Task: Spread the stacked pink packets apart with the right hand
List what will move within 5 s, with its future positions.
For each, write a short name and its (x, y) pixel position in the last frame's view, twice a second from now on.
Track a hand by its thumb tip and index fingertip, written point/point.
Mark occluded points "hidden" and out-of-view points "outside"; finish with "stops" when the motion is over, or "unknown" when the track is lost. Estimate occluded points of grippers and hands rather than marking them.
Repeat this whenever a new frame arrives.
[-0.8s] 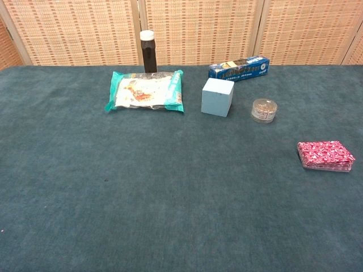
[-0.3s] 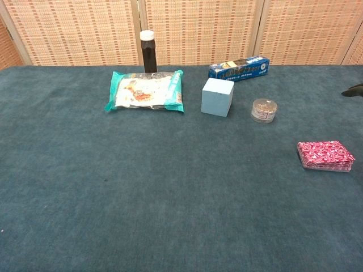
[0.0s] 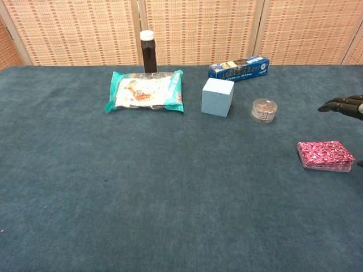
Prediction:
pink patterned packet: (326, 153) (326, 153) (326, 153) (326, 154) (324, 156) (324, 154) (322, 152) (320, 143) (274, 160) (260, 171) (259, 172)
five-fingered robot hand: (357, 164)/(318, 110) (337, 172)/(303, 128) (333, 173)/(305, 141) (331, 171)/(307, 142) (328, 169)/(309, 146) (326, 167)/(308, 144) (321, 165)/(307, 141) (320, 157)/(305, 131) (276, 177)/(258, 149) (268, 184)/(236, 140) (315, 171)/(283, 123)

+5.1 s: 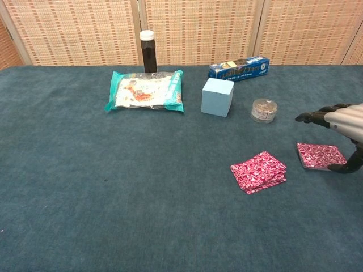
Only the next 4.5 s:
pink patterned packet: (323, 156) (323, 156) (323, 157) (324, 159) (325, 160) (325, 155) (324, 155) (330, 186) (332, 205) (330, 205)
five-fingered robot hand: (327, 167)/(295, 119) (333, 172)/(305, 133) (326, 173)/(303, 143) (324, 173)/(305, 147) (322, 172)/(305, 148) (321, 168)/(305, 143) (322, 169)/(300, 139) (332, 204)/(291, 156) (348, 206)/(300, 150) (362, 178)/(323, 125)

